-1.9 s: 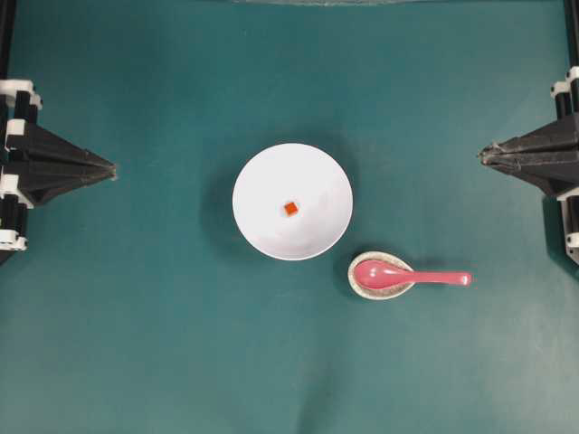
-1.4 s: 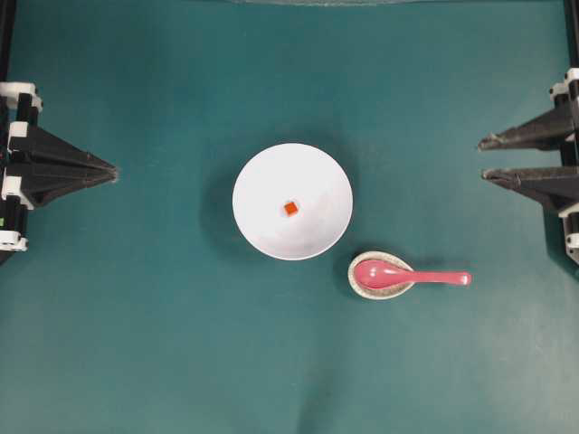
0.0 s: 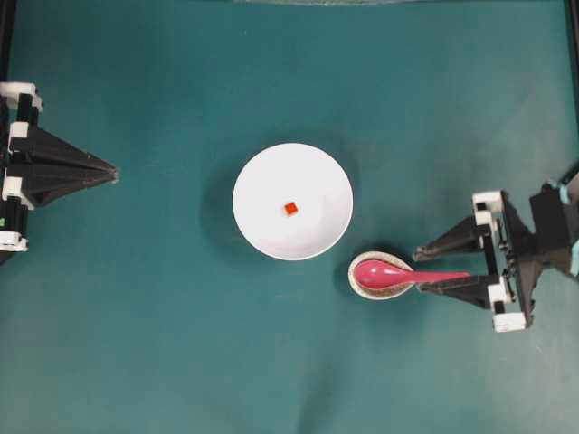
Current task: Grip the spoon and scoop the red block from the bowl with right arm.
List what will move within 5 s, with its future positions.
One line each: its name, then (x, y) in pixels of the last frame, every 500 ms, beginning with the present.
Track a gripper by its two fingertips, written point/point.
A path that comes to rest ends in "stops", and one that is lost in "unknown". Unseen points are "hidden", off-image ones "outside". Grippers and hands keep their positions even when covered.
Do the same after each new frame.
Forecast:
robot's right gripper: (426, 294)/(420, 241) (430, 300)/(426, 249) stops

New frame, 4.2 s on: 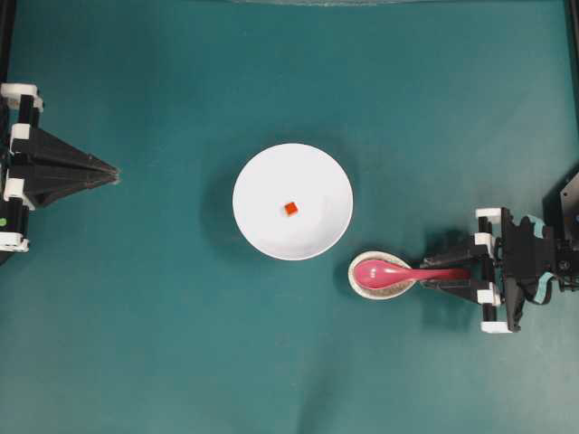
pink spoon: (407, 274) (407, 274) (407, 275) (399, 276) (391, 277) (353, 214) (338, 200) (330, 190) (332, 193) (334, 196) (335, 198)
robot's right gripper: (428, 291)/(427, 252) (427, 291)/(427, 252) (427, 290)/(426, 252) (423, 290)/(423, 259) (422, 302)/(418, 267) (385, 228)/(385, 193) (368, 210)/(369, 178) (355, 196)/(359, 165) (358, 186)/(369, 158) (350, 209)/(359, 180) (348, 206)/(356, 176)

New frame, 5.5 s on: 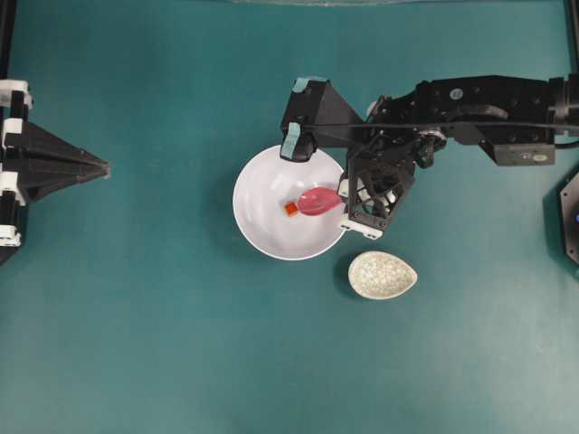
pink spoon: (335, 198) (334, 201) (329, 207) (315, 205) (300, 201) (294, 194) (287, 189) (296, 185) (318, 180) (337, 177) (341, 173)
small red block: (290, 209) (290, 209) (287, 207) (274, 204) (259, 197) (249, 192) (249, 189) (258, 184) (279, 178) (301, 173) (302, 168)
robot's right gripper: (348, 206)/(357, 177) (348, 208)/(357, 179) (344, 215)/(352, 186) (326, 213)/(334, 184) (307, 208)/(316, 179) (301, 201)/(310, 172) (291, 198)/(300, 168) (307, 195)/(316, 165) (331, 192)/(339, 162) (354, 191)/(362, 161) (358, 187)/(365, 156)

